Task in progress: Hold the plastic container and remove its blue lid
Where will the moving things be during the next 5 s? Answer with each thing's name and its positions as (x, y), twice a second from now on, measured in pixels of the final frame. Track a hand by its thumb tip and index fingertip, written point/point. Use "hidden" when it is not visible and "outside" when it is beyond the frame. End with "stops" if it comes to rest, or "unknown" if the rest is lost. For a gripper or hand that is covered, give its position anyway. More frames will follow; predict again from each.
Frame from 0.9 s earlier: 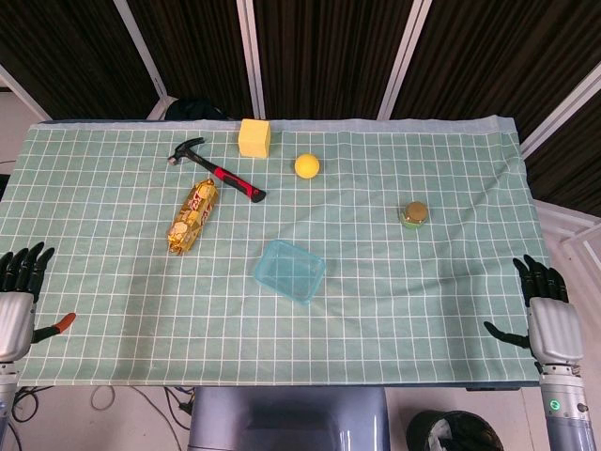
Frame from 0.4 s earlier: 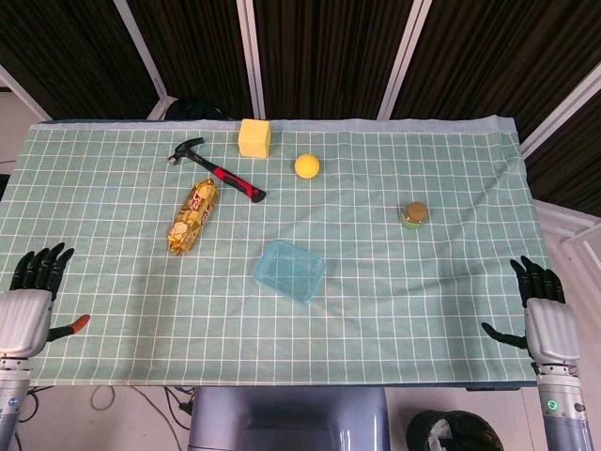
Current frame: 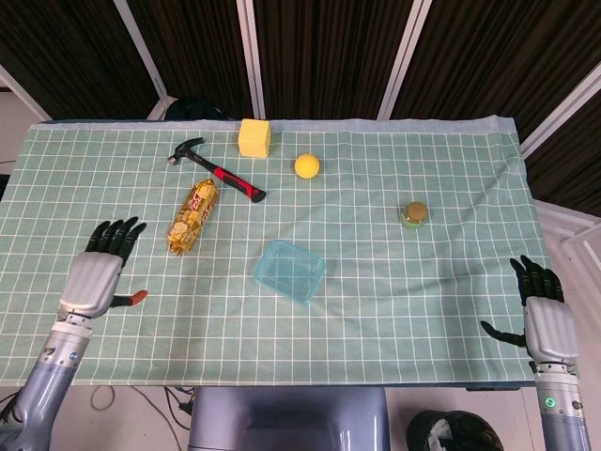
clear plastic container: (290, 272) (290, 272) (290, 272) (290, 272) (294, 273) (306, 275) (311, 283) (313, 285) (317, 289) (321, 291) (323, 294)
translucent blue lid: (290, 272) (290, 272) (290, 272) (290, 272) (294, 272) (307, 274) (311, 282) (313, 284) (317, 289) (322, 290) (324, 293)
left robot hand: (146, 292)/(146, 223) (213, 286)/(228, 222) (252, 291)/(273, 231) (272, 295)/(297, 239) (278, 293)/(304, 238) (287, 292)/(315, 244) (289, 300)/(321, 252) (292, 303)/(323, 255) (295, 307)/(326, 260) (300, 309)/(329, 260) (302, 312)/(331, 263)
right robot hand: (481, 321)/(511, 258) (479, 320)/(510, 258) (478, 319)/(509, 258) (477, 320)/(509, 259) (475, 321)/(506, 260) (466, 322)/(495, 260) (433, 326)/(455, 262) (372, 334)/(385, 267) (338, 325)/(352, 260) (334, 330)/(347, 267) (330, 331)/(344, 268)

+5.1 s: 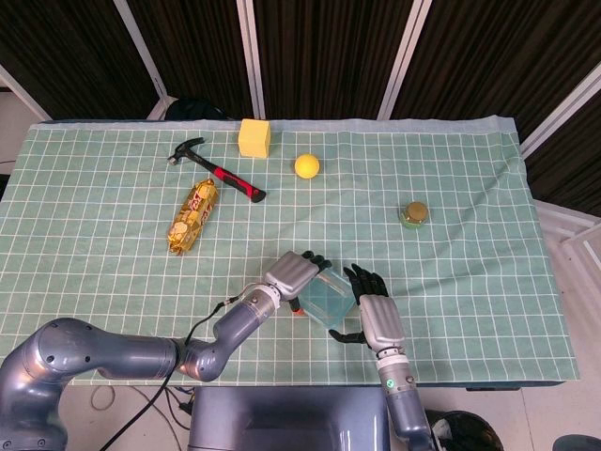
clear plastic container: (323, 294) (323, 294) (322, 293) (322, 292) (322, 291) (321, 290) (322, 292) (319, 292) (316, 289) (313, 289) (303, 290)
translucent blue lid: (324, 294) (324, 294) (323, 293) (323, 292) (323, 290) (322, 289) (324, 289) (327, 283) (330, 277) (345, 267) (359, 250)
left robot hand: (302, 313)/(332, 264) (302, 313)/(332, 264) (301, 313)/(330, 264) (300, 312)/(329, 263) (300, 311)/(329, 262) (300, 310)/(330, 262) (301, 313)/(331, 266) (298, 306)/(330, 253) (294, 300)/(326, 242) (287, 288)/(316, 232) (278, 280)/(305, 222)
right robot hand: (330, 331)/(344, 268) (332, 331)/(347, 269) (331, 329)/(347, 267) (331, 326)/(349, 264) (330, 323)/(352, 261) (327, 321)/(351, 259) (329, 312)/(352, 250) (339, 300)/(350, 283) (341, 300)/(349, 295) (342, 280)/(351, 288) (356, 262)/(364, 272)

